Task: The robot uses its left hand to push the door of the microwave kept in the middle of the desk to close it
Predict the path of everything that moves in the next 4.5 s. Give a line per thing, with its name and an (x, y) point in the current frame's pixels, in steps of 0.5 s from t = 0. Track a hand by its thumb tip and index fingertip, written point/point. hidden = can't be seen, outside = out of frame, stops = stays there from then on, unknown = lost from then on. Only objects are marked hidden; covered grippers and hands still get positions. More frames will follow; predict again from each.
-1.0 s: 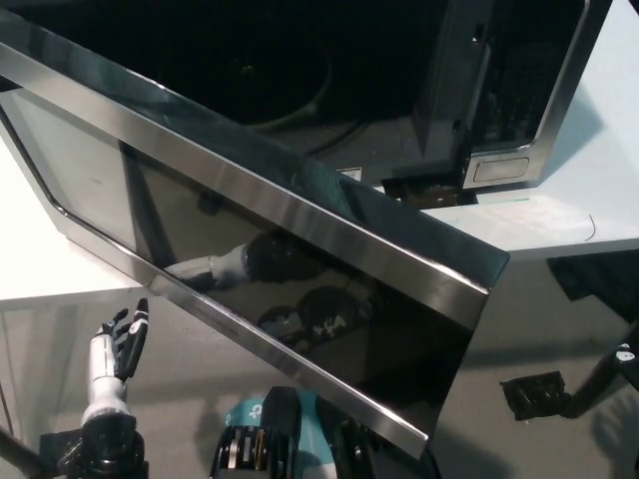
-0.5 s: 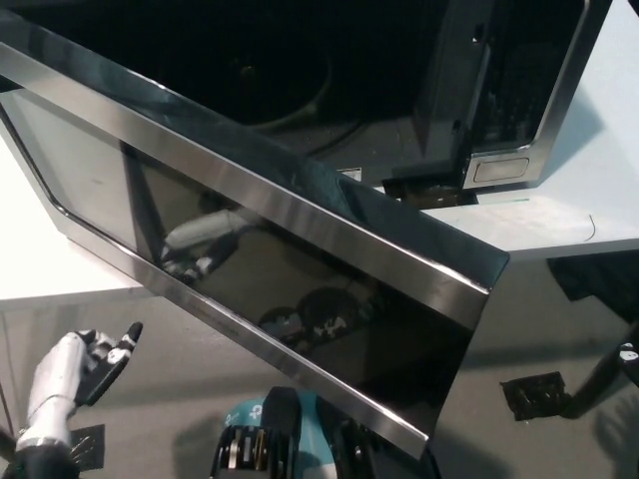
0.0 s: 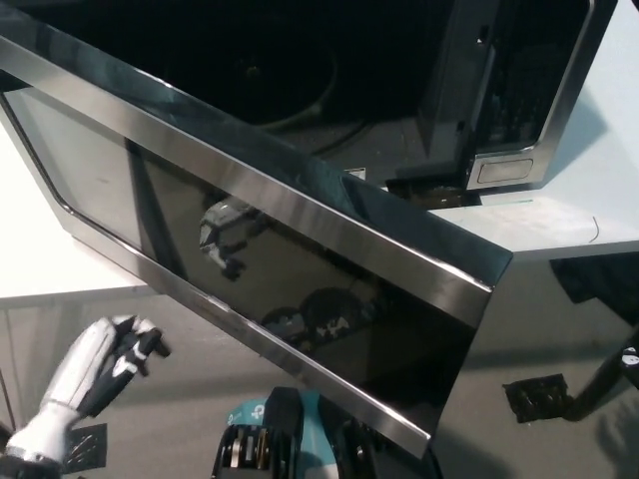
black glass and steel microwave door: (250, 234) (258, 210) (264, 158) (250, 117) (248, 105) stops
left robot hand: (158, 333)/(166, 352) (246, 268)/(262, 278) (324, 204)/(324, 198) (357, 160)/(332, 158) (383, 203)/(347, 174) (387, 206)/(354, 168) (338, 210)/(283, 165) (242, 289)/(181, 307) (195, 345)/(152, 373) (177, 342)/(146, 372)
right robot hand: (630, 348)/(637, 339) (632, 360)/(637, 351) (630, 370)/(637, 361) (630, 373)/(637, 364) (631, 386)/(637, 377) (632, 393)/(637, 384) (627, 393)/(637, 384) (631, 386)/(637, 377) (629, 380)/(637, 371) (626, 380)/(637, 371)

